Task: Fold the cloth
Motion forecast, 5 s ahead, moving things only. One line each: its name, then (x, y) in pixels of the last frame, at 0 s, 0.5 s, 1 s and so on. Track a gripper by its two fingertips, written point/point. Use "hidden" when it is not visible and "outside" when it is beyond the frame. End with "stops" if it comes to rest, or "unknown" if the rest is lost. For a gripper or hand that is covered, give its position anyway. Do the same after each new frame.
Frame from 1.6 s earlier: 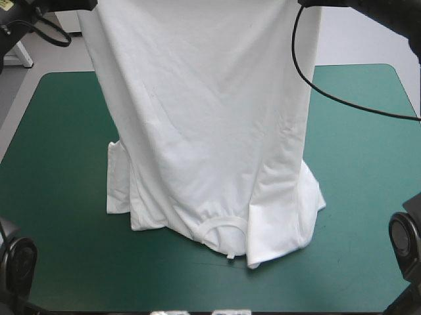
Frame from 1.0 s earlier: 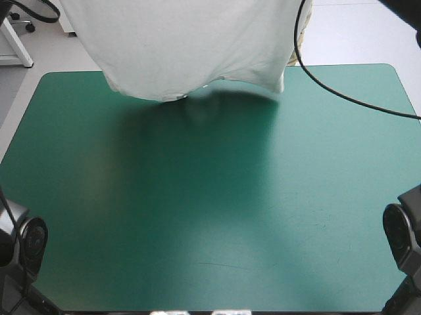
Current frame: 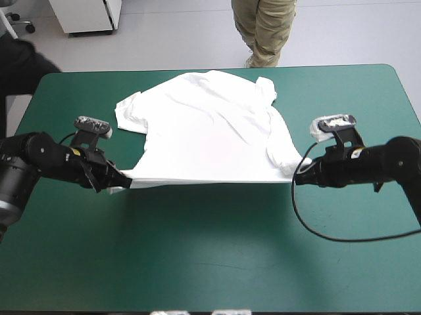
white t-shirt: (207, 130) (206, 153) (206, 177) (205, 192) stops
left gripper: (122, 182)/(124, 180) (121, 219)/(122, 217) (119, 255)/(121, 253) (116, 271)/(117, 263) (113, 244)/(112, 225) (120, 192)/(119, 174) (135, 179)/(133, 164) (138, 175)/(138, 166) (139, 171)/(140, 169) stops
right gripper: (298, 176)/(297, 173) (302, 213)/(301, 210) (305, 249)/(305, 247) (313, 262)/(313, 253) (325, 232)/(327, 208) (331, 195)/(330, 168) (322, 189)/(321, 164) (320, 182)/(319, 158) (301, 163)/(300, 143) (277, 158)/(270, 141) (273, 159)/(270, 151)

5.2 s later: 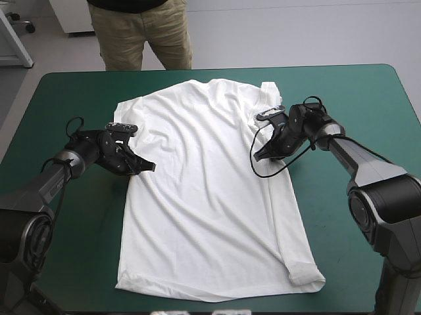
white t-shirt: (205, 192) (204, 186) (195, 163) (192, 136) (195, 132) (198, 128) (202, 123) (203, 148) (204, 182) (203, 193) (203, 196)
left gripper: (139, 171)/(140, 169) (123, 162)/(124, 160) (90, 117)/(91, 115) (55, 84)/(56, 81) (67, 75)/(67, 72) (80, 75)/(81, 72) (100, 97)/(101, 95) (105, 158)/(106, 156) (103, 214)/(105, 212) (99, 243)/(102, 223) (97, 215)/(100, 194)
right gripper: (272, 159)/(271, 156) (284, 141)/(282, 138) (292, 115)/(290, 112) (311, 93)/(310, 89) (309, 79)/(308, 76) (303, 75)/(302, 72) (288, 99)/(288, 96) (293, 165)/(292, 162) (301, 225)/(300, 222) (303, 233)/(297, 218) (317, 220)/(316, 199)

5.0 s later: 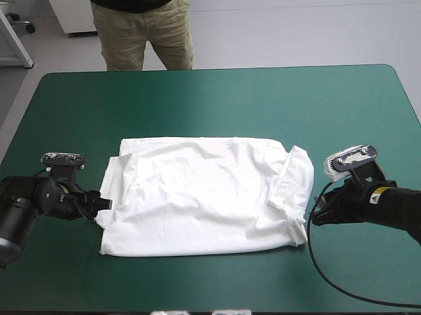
left gripper: (97, 215)/(100, 194) (100, 208)/(102, 193) (102, 201)/(103, 192) (105, 194)/(105, 191) (131, 195)/(132, 193) (153, 202)/(155, 200) (150, 203)/(155, 195) (134, 196)/(140, 180) (117, 189)/(126, 165) (115, 188)/(125, 165) (114, 188)/(124, 164)
right gripper: (317, 220)/(316, 199) (317, 220)/(316, 199) (316, 220)/(315, 198) (316, 221)/(314, 198) (315, 222)/(313, 200) (314, 224)/(312, 202) (312, 214)/(310, 197) (308, 198)/(307, 188) (305, 182)/(303, 179) (290, 176)/(289, 173) (275, 170)/(274, 168)

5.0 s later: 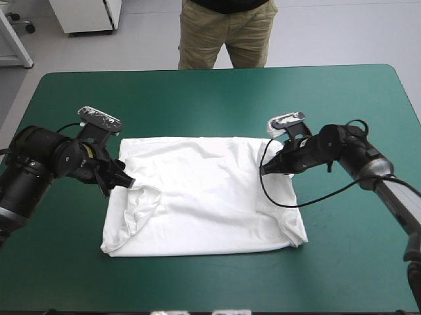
white t-shirt: (203, 196) (202, 196) (202, 196) (202, 196) (202, 196) (202, 196) (202, 196) (202, 197) (204, 201) (208, 204) (211, 191)
left gripper: (114, 188)/(124, 164) (110, 188)/(120, 165) (105, 212)/(115, 187) (107, 251)/(114, 227) (113, 253)/(116, 234) (122, 248)/(123, 243) (122, 247)/(124, 245) (121, 248)/(122, 246) (116, 252)/(117, 249) (109, 244)/(111, 241) (114, 207)/(116, 204)
right gripper: (276, 170)/(274, 167) (262, 187)/(257, 174) (274, 192)/(267, 172) (296, 206)/(291, 181) (299, 212)/(293, 187) (301, 217)/(296, 193) (305, 238)/(302, 216) (301, 252)/(294, 232) (299, 254)/(295, 243) (299, 256)/(298, 253) (302, 225)/(300, 222)

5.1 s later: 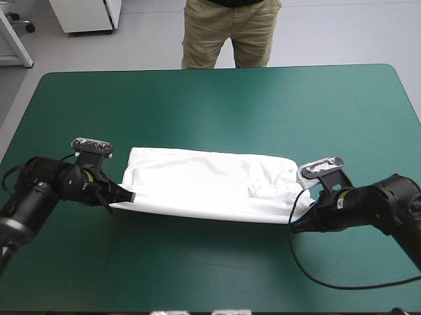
white t-shirt: (212, 189) (213, 177) (214, 177) (214, 177) (214, 177) (214, 177) (214, 177) (214, 177) (214, 176) (214, 175) (195, 169)
left gripper: (114, 202)/(116, 199) (136, 161)/(138, 159) (141, 159)/(147, 150) (155, 164)/(165, 148) (187, 168)/(191, 163) (206, 177)/(208, 175) (210, 182)/(212, 180) (210, 182)/(212, 180) (210, 182)/(212, 180) (210, 182)/(212, 180) (147, 137)/(149, 135)
right gripper: (302, 220)/(301, 218) (294, 174)/(293, 171) (300, 163)/(298, 156) (323, 159)/(321, 143) (351, 163)/(350, 143) (357, 172)/(360, 152) (342, 179)/(344, 154) (308, 174)/(308, 150) (295, 183)/(296, 166) (291, 179)/(292, 171) (232, 161)/(231, 157)

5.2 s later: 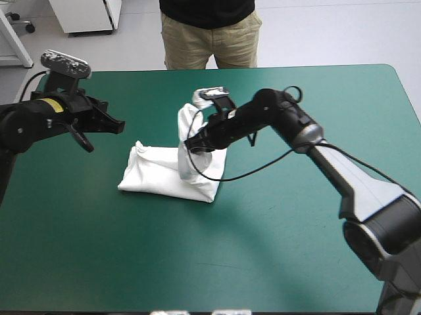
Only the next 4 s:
white t-shirt: (182, 165) (175, 167) (170, 169) (169, 169) (169, 169) (169, 169) (185, 165) (277, 163) (353, 177)
left gripper: (105, 108)/(107, 104) (98, 114)/(100, 110) (92, 118)/(93, 115) stops
right gripper: (193, 150)/(192, 146) (159, 164)/(156, 153) (138, 173)/(132, 156) (174, 164)/(169, 147) (219, 172)/(214, 159) (203, 175)/(203, 170) (222, 168)/(222, 164) (316, 165)/(315, 161) (395, 194)/(393, 188)

